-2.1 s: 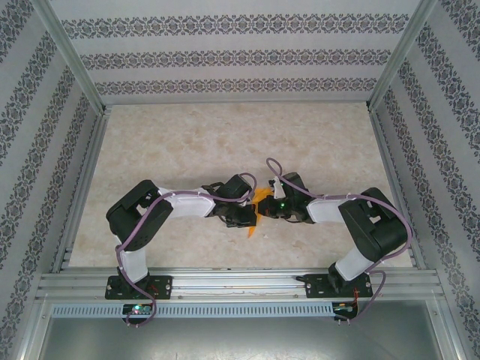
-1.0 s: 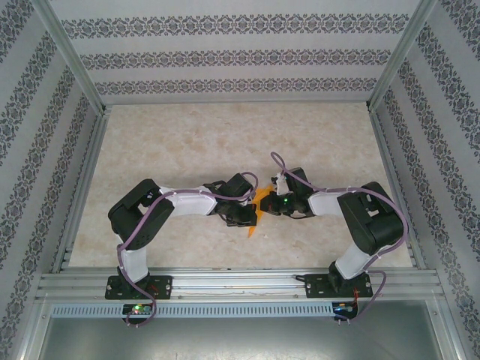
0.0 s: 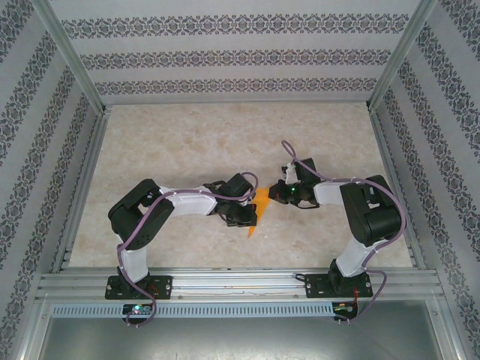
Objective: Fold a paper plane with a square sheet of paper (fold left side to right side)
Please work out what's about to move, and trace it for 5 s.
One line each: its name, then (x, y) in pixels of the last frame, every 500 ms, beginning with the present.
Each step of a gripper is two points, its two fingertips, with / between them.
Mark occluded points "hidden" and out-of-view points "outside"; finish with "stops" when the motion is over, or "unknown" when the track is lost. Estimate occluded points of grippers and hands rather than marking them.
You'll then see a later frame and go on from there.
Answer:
robot's right gripper: (269, 195)/(269, 195) (273, 189)/(273, 189) (279, 182)/(280, 182) (275, 186)/(275, 186) (259, 206)/(259, 206) (258, 214)/(258, 214) stops

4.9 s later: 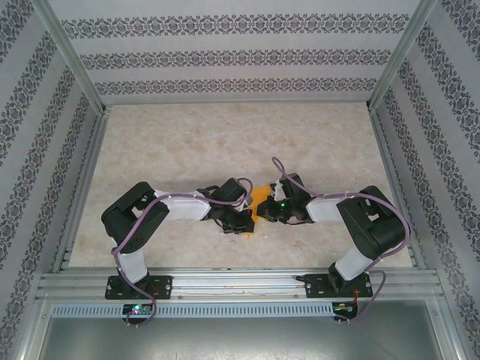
robot's left gripper: (253, 233)/(253, 233) (252, 233)/(253, 233) (249, 236)/(249, 236) (243, 242)/(243, 242) (252, 229)/(252, 229) (253, 229)/(253, 229) (251, 231)/(251, 231) (251, 231)/(251, 231) (248, 230)/(248, 230) (260, 221)/(260, 221) (259, 224)/(260, 224)
robot's right gripper: (256, 215)/(256, 215) (256, 215)/(256, 215) (256, 216)/(256, 216) (256, 216)/(256, 216) (256, 216)/(256, 216) (256, 215)/(256, 215) (257, 213)/(257, 213) (259, 200)/(259, 200) stops

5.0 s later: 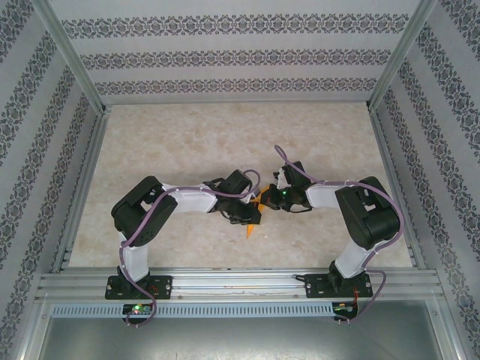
robot's left gripper: (259, 224)/(260, 224) (258, 226)/(259, 226) (252, 233)/(252, 233) (246, 239)/(246, 239) (251, 226)/(251, 226) stops
robot's right gripper: (261, 203)/(261, 203) (260, 203)/(260, 203) (261, 203)/(261, 203) (261, 203)/(261, 203) (261, 203)/(261, 203) (260, 203)/(260, 203) (264, 197)/(264, 197) (257, 214)/(257, 214) (254, 217)/(254, 217) (255, 217)/(255, 217) (262, 202)/(262, 202)

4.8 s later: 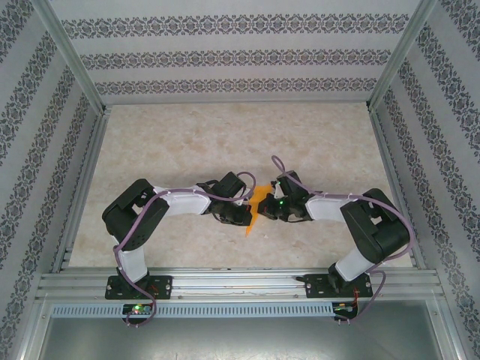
orange paper plane: (257, 205) (257, 203) (257, 203) (257, 203) (257, 203) (257, 203) (257, 203) (256, 203) (256, 204) (254, 200) (245, 193)
robot's left gripper: (249, 224)/(249, 224) (247, 216)/(251, 217) (224, 181)/(235, 183) (188, 180)/(211, 182) (170, 186)/(198, 187) (167, 187)/(195, 190) (169, 188)/(196, 191) (169, 188)/(196, 191) (169, 188)/(196, 191) (166, 189)/(193, 192) (161, 188)/(189, 188)
robot's right gripper: (258, 212)/(258, 212) (271, 193)/(275, 195) (283, 197)/(296, 203) (280, 206)/(303, 212) (254, 200)/(282, 203) (245, 197)/(265, 198) (251, 198)/(266, 199) (249, 199)/(262, 201) (254, 202)/(260, 202) (258, 195)/(258, 195) (251, 191)/(251, 191)

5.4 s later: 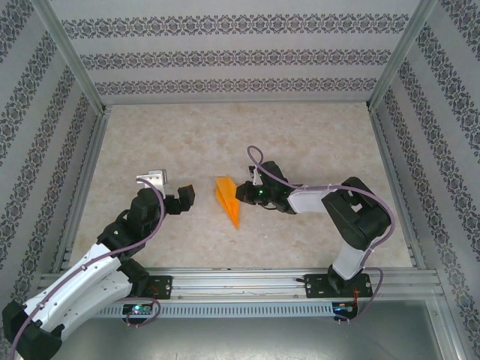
orange paper plane: (229, 198) (233, 200) (234, 200) (234, 200) (234, 200) (234, 200) (234, 200) (233, 200) (236, 191) (243, 167) (247, 159)
robot's right gripper: (236, 194)/(236, 194) (237, 197)/(239, 198) (237, 197)/(243, 199) (238, 195)/(249, 195) (229, 205)/(241, 204) (229, 206)/(239, 205) (233, 208)/(238, 207) (233, 211)/(237, 210) (234, 209)/(234, 209) (242, 173)/(242, 173) (248, 165)/(248, 165)

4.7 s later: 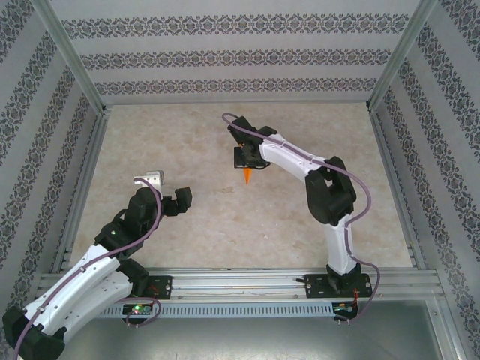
robot's left gripper: (158, 190)/(186, 189) (160, 191)/(187, 190) (162, 192)/(189, 191) (162, 192)/(189, 191) (162, 192)/(189, 191) (162, 192)/(189, 191) (162, 192)/(189, 192) (156, 190)/(182, 186) (152, 189)/(178, 183) stops
robot's right gripper: (247, 164)/(247, 164) (249, 167)/(249, 167) (250, 171)/(251, 171) (246, 173)/(256, 173) (246, 172)/(256, 172) (246, 169)/(257, 168) (249, 161)/(262, 161) (269, 170)/(295, 168) (304, 182)/(331, 185) (314, 181)/(340, 186) (317, 179)/(344, 182)

